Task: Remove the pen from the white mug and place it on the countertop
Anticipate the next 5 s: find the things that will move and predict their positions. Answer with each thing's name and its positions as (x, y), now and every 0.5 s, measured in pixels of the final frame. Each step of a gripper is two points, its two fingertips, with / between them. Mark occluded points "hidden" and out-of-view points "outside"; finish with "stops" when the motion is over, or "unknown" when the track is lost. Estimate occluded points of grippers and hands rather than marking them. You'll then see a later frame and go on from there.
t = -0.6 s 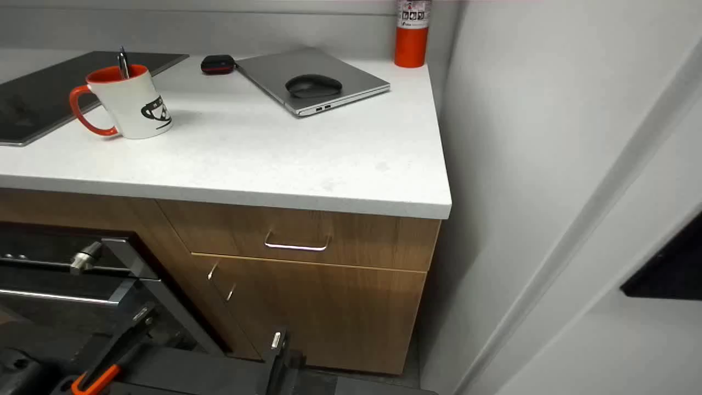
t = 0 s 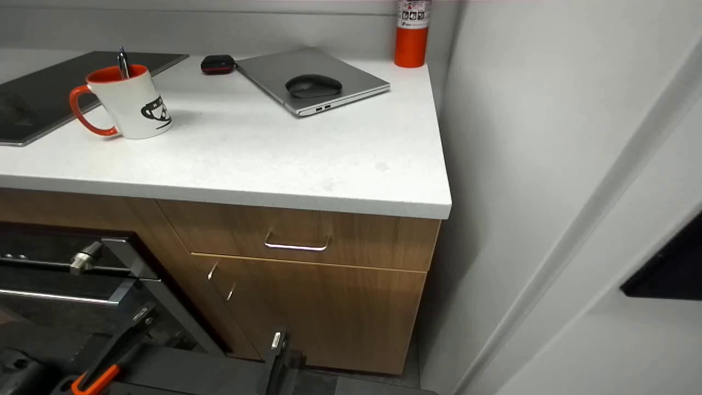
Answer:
black pen: (131, 88) (131, 88) (131, 88) (131, 88) (131, 88) (131, 88) (128, 88) (124, 87) (127, 71) (129, 32) (135, 35)
robot gripper: outside outside outside (83, 13)/(148, 29) (97, 30)/(157, 44) (98, 50)/(156, 60) (96, 53)/(137, 59) (110, 55)/(123, 57) (117, 35)/(128, 37) (120, 1)/(128, 3) outside

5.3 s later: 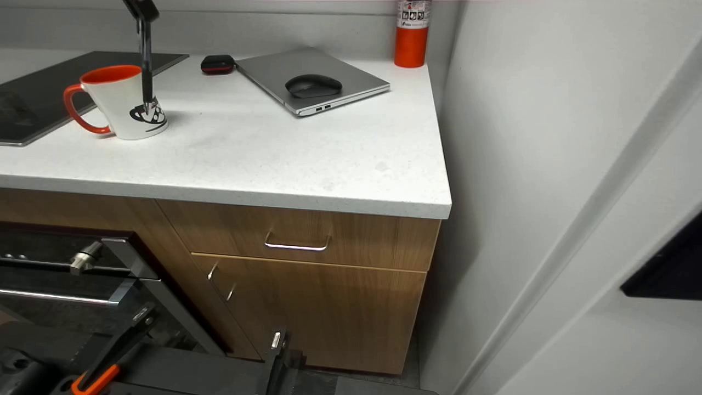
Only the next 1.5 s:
black pen: (147, 68) (194, 110) (211, 120) (215, 127)
robot gripper: (142, 18)/(152, 19) (197, 71)/(207, 72) (229, 95)/(237, 93) (233, 99)/(250, 105)

